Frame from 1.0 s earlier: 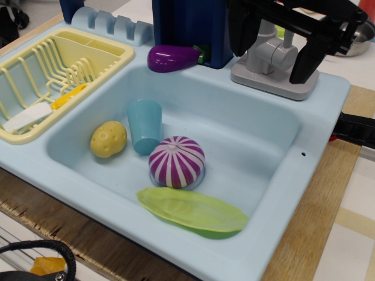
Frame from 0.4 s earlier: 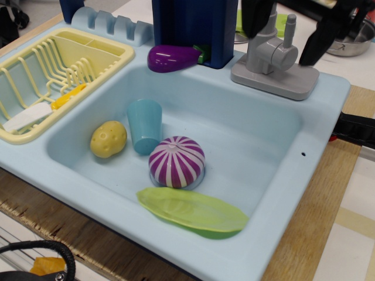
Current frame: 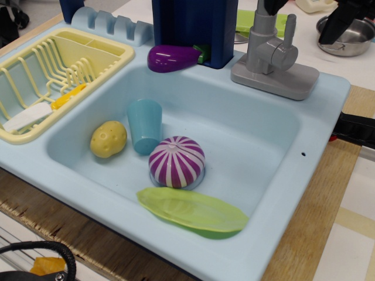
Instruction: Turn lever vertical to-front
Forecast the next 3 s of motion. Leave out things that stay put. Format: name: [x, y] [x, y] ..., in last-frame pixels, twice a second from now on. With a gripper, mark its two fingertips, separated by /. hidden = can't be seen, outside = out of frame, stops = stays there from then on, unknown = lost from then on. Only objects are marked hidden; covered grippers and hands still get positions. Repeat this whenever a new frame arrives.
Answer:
gray faucet lever: [285, 46] [285, 46] [285, 46] [284, 48] [282, 52] [277, 59] [277, 59]
black robot gripper: [271, 15]/[325, 43] [276, 30]/[313, 49] [274, 46]/[291, 54] [269, 53]/[286, 59] [261, 63]/[279, 68] [217, 141]/[228, 144] [210, 154]/[221, 157]

